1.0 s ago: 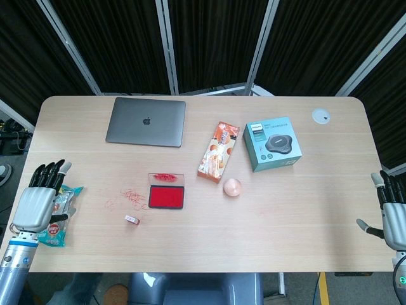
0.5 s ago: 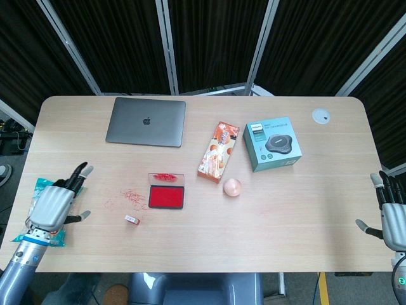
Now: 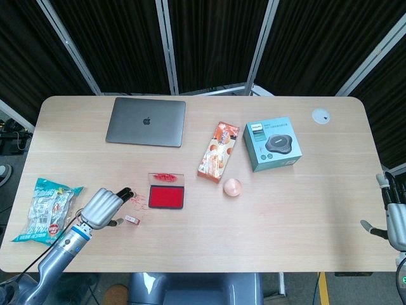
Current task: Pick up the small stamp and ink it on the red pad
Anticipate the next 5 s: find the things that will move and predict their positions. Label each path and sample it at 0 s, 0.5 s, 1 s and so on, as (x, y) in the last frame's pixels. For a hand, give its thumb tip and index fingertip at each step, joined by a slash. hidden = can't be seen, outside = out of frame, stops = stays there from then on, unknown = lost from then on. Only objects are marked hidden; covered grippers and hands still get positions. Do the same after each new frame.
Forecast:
small white and red stamp: (132, 220) (132, 220) (132, 220) (133, 220) (137, 216) (149, 203) (160, 196) stops
left robot hand: (122, 220)/(135, 195) (128, 223)/(135, 209) (129, 224)/(136, 213) (131, 223)/(136, 215) (135, 220)/(139, 213) (148, 207)/(151, 198) (161, 199)/(163, 191) stops

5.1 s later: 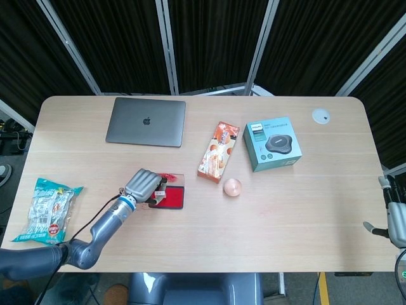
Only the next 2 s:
small white and red stamp: (160, 194) (142, 193) (134, 196) stops
left robot hand: (162, 197)/(163, 190) (143, 197)/(145, 189) (135, 200)/(137, 192) (133, 201)/(135, 189) (126, 200)/(131, 180)

